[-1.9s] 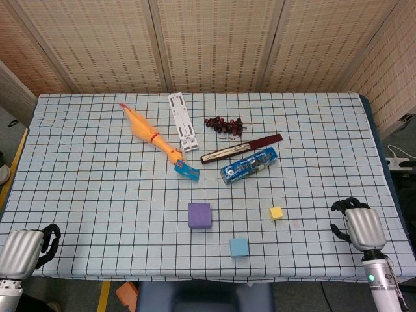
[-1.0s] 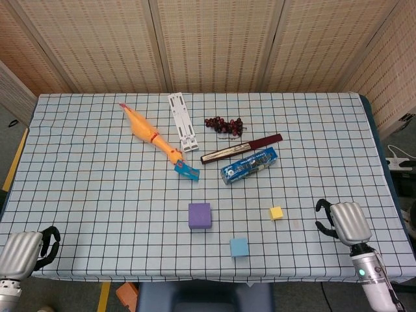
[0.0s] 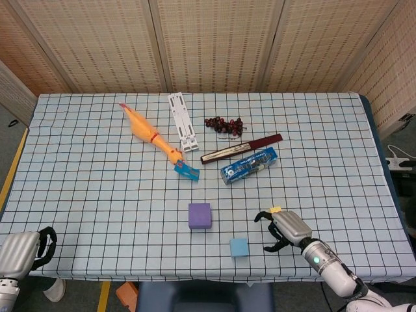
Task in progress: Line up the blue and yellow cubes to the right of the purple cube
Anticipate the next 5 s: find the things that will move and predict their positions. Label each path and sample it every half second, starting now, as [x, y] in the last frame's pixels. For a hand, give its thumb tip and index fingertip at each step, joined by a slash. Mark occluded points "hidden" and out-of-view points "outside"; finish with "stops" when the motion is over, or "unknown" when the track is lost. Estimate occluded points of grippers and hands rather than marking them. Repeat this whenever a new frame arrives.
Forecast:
light blue cube: [239, 248] [239, 248] [239, 248] [238, 248] [238, 245] [239, 230] [234, 219] [229, 218] [225, 217] [222, 217] [221, 217]
right robot hand: [264, 248]/[255, 222] [255, 257]/[245, 232] [249, 260]/[241, 237] [246, 258]/[240, 238] [245, 255]/[240, 236] [246, 240]/[243, 221] [239, 229]/[238, 211] [234, 227]/[233, 209] [230, 226]/[229, 209] [228, 226]/[227, 208] [228, 226]/[224, 206]

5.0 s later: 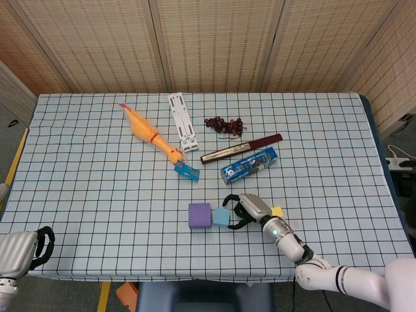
right robot hand: [228, 226]/[224, 206] [232, 228]/[224, 199] [247, 223]/[238, 213] [242, 226]/[233, 219] [239, 224]/[229, 217] [237, 224]/[227, 216] [235, 224]/[225, 215] [242, 216]/[235, 206] [272, 217]/[266, 195] [278, 221]/[272, 201] [278, 223]/[275, 209]

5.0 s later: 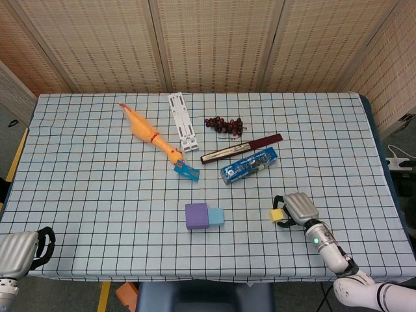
small yellow cube: [276, 214] [264, 215] [250, 216] [241, 216] [237, 216] [235, 216] [233, 215] stops
right robot hand: [278, 223]/[275, 209] [263, 221]/[263, 209] [249, 221]/[249, 209] [241, 222]/[241, 209] [237, 222]/[237, 209] [235, 222]/[234, 210] [235, 222]/[231, 207] [237, 222]/[231, 205] [248, 216]/[243, 212] [247, 216]/[243, 217] [244, 218]/[239, 220]

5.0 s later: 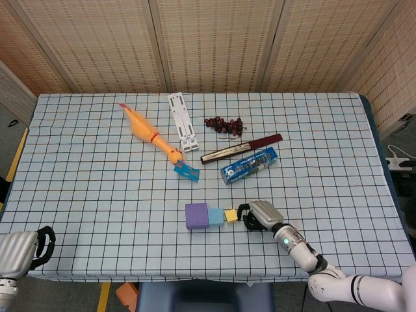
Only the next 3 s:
right robot hand: [244, 218]/[239, 220] [241, 218]/[236, 220] [241, 216]/[235, 218] [239, 215]/[234, 216] [239, 217]/[231, 215] [245, 214]/[241, 214] [296, 210]/[294, 207]

